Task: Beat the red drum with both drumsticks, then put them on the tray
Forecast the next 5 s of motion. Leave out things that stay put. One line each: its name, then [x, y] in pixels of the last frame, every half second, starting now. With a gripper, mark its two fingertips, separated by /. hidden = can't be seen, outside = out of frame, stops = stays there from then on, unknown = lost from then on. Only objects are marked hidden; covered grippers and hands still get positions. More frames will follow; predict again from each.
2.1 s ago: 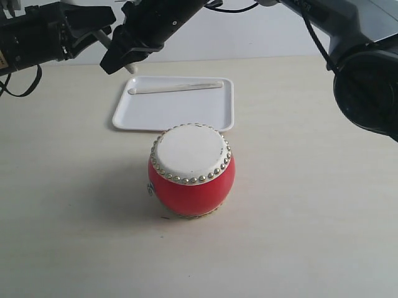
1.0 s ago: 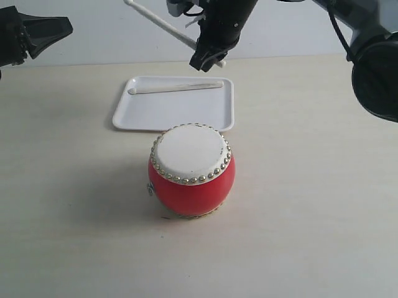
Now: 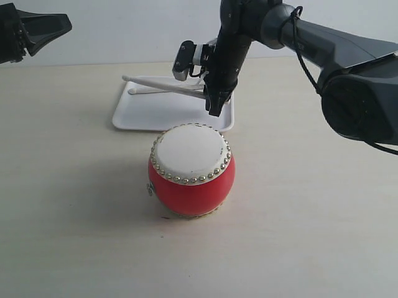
white wooden drumstick: [175, 89] [175, 88] [175, 91] [175, 93] [175, 99] [175, 105] stops
robot's left gripper: [74, 21]/[74, 21] [74, 21]/[74, 21] [74, 21]/[74, 21] [75, 22]/[75, 22] [75, 22]/[75, 22] [67, 10]/[67, 10] [59, 19]/[60, 19] [70, 30]/[70, 30] [47, 33]/[47, 33] outside outside
robot's right gripper: [210, 110]/[211, 105] [211, 108]/[212, 103] [211, 109]/[212, 103] [211, 112]/[212, 107] [209, 115]/[212, 104] [207, 86]/[214, 76] [223, 78]/[223, 78] [245, 24]/[245, 24] outside stops

